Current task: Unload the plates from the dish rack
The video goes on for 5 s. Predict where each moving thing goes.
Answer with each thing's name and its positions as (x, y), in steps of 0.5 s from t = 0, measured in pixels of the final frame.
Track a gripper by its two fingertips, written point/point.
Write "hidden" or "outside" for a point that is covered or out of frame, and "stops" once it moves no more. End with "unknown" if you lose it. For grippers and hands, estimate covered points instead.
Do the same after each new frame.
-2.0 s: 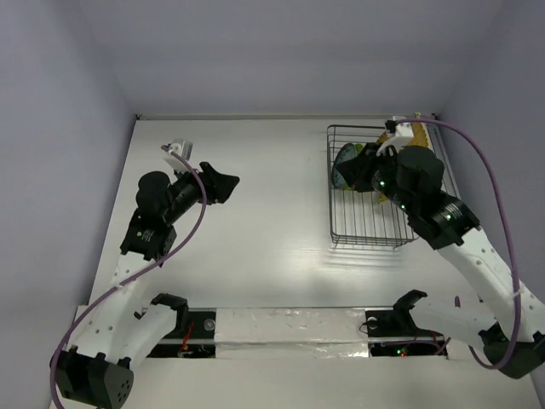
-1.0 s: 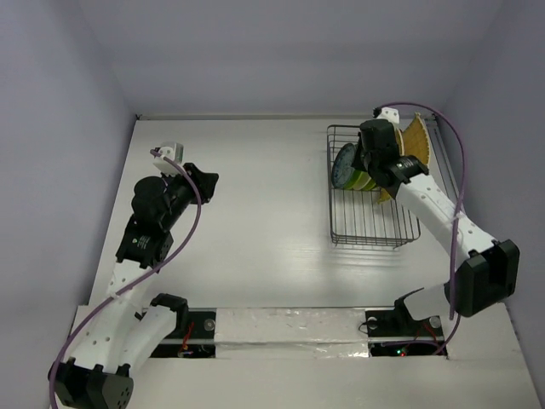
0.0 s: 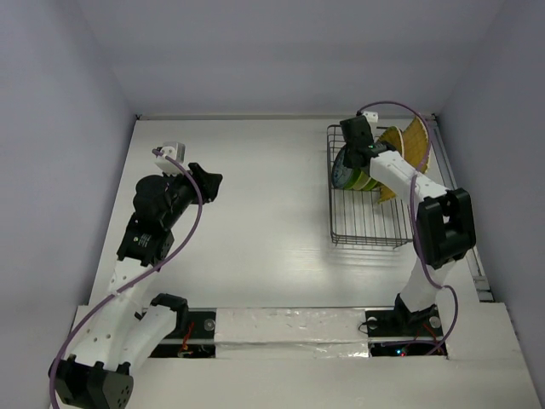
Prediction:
blue patterned plate: (346, 166) (348, 161) (352, 141) (275, 148) (219, 190) (219, 195) stops
green plate: (353, 166) (353, 166) (353, 166) (353, 166) (353, 166) (353, 166) (353, 166) (355, 163) (359, 155) (347, 147) (272, 151)
left gripper: (223, 176)/(216, 174) (223, 176)/(216, 174) (227, 176)/(220, 174) (218, 176)/(211, 174) (212, 176)/(206, 174) (214, 176)/(208, 174) stops
right gripper: (344, 164)/(350, 165) (348, 160)/(353, 161) (355, 147)/(360, 147) (291, 150)/(293, 145) (232, 187)/(233, 180) (240, 189)/(245, 178) (309, 169)/(318, 167) (349, 162)/(358, 162) (358, 159)/(365, 159) (353, 154)/(357, 153) (291, 153)/(292, 148)

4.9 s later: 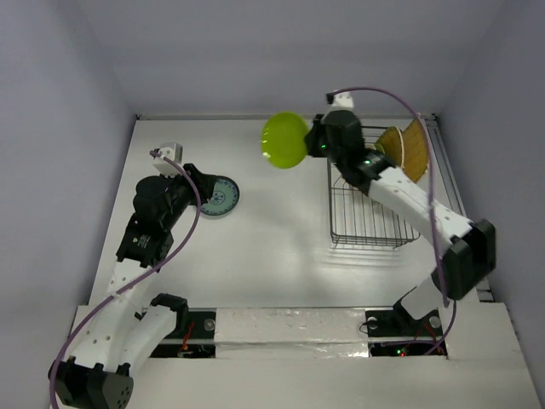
green plate: (285, 140) (221, 193) (223, 192) (220, 194) (219, 194) (219, 194) (219, 194) (219, 194) (219, 194) hidden (219, 194)
cream plate with black patch: (363, 167) (363, 167) (363, 167) (363, 167) (363, 167) (363, 167) (368, 162) (314, 159) (243, 170) (220, 192) (219, 193)
right gripper: (305, 143)/(306, 138) (237, 189)/(238, 185) (233, 186)/(241, 187) (290, 162)/(294, 151) (343, 161)/(353, 159) (353, 163)/(365, 164) (365, 161)/(371, 161) (322, 159)/(325, 157) (260, 168)/(261, 164) (234, 190)/(236, 186) (239, 185)/(246, 186)

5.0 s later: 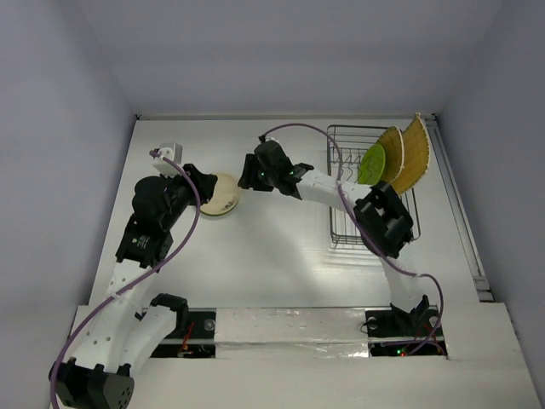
green plate: (371, 167) (371, 167) (372, 167) (374, 165) (377, 163) (353, 145) (295, 149) (233, 183) (219, 192) stops
right gripper: (238, 185)/(245, 187) (323, 161)/(328, 150) (369, 167)/(378, 167) (372, 166)/(380, 166) (376, 165)/(382, 165) (363, 157)/(367, 153) (314, 160)/(315, 155) (251, 183)/(253, 179) (255, 176)/(260, 180) (357, 163)/(363, 150) (378, 167)/(390, 163)

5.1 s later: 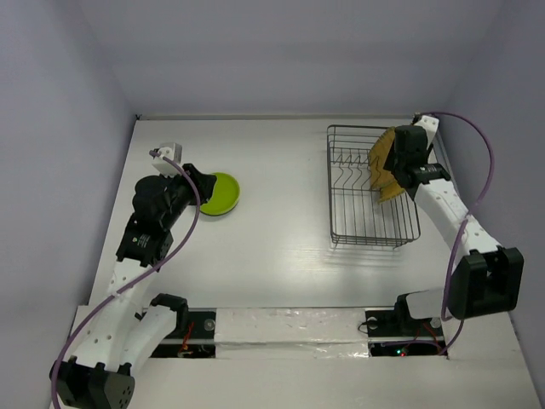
rounded bamboo plate: (386, 158) (387, 159) (398, 146) (364, 135) (281, 178) (270, 211) stops
square bamboo plate: (404, 159) (404, 161) (411, 169) (408, 171) (408, 171) (408, 171) (408, 171) (408, 171) (408, 171) (408, 171) (411, 166)
wire dish rack: (372, 185) (371, 186) (380, 195) stops
right gripper: (384, 168)/(397, 166) (387, 169)/(394, 168) (396, 159)/(401, 158) (373, 157)/(376, 152) (306, 182)/(307, 178) (295, 209)/(297, 204) (301, 208)/(305, 199) (322, 185)/(329, 182) (410, 167)/(428, 150) (409, 173)/(428, 170) (411, 179)/(419, 177)

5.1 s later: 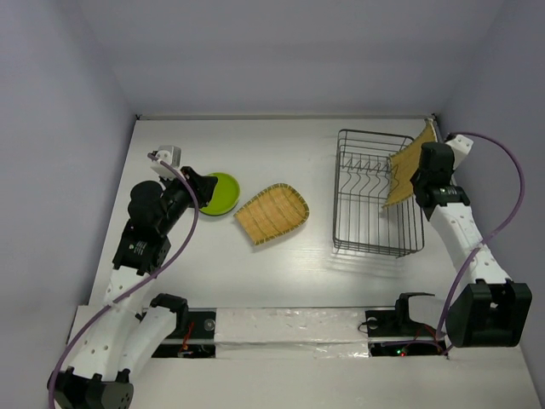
square bamboo plate: (411, 164) (413, 153) (366, 134) (281, 178) (260, 197) (264, 200) (267, 204) (265, 208) (261, 211) stops
left gripper: (218, 179)/(211, 176) (218, 179)/(211, 176) (218, 179)/(211, 176) (217, 178)/(210, 176) (217, 178)/(210, 176) (217, 178)/(210, 176) (217, 178)/(210, 176) (217, 178)/(210, 176) (218, 178)/(211, 176) (221, 178)/(213, 176) (219, 171)/(200, 168)
right gripper: (411, 181)/(417, 179) (412, 170)/(417, 167) (383, 155)/(386, 150) (308, 187)/(311, 182) (288, 203)/(291, 199) (292, 208)/(294, 204) (294, 212)/(296, 208) (294, 214)/(294, 207) (308, 213)/(297, 199) (350, 208)/(337, 182) (411, 221)/(404, 182)

